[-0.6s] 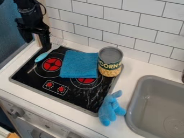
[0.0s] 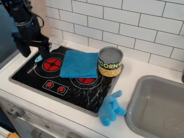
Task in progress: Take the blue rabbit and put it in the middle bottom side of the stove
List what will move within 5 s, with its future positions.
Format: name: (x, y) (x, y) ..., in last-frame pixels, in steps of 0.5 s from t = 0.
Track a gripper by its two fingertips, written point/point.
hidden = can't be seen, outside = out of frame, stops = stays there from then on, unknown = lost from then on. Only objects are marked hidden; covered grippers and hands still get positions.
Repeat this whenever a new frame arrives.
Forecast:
blue plush toy: (111, 108) (111, 108) (111, 108) (111, 108) (108, 108) (105, 105) (103, 102) (86, 94) (70, 86) (64, 84) (66, 85)
black robot gripper: (26, 56)/(46, 59) (49, 72)/(71, 78) (72, 88)/(95, 97) (95, 105)/(120, 115) (94, 111)/(117, 120) (95, 109)/(112, 115) (96, 107)/(107, 109) (80, 99)/(90, 101) (63, 91)/(73, 93) (55, 87)/(69, 91) (53, 87)/(74, 92)

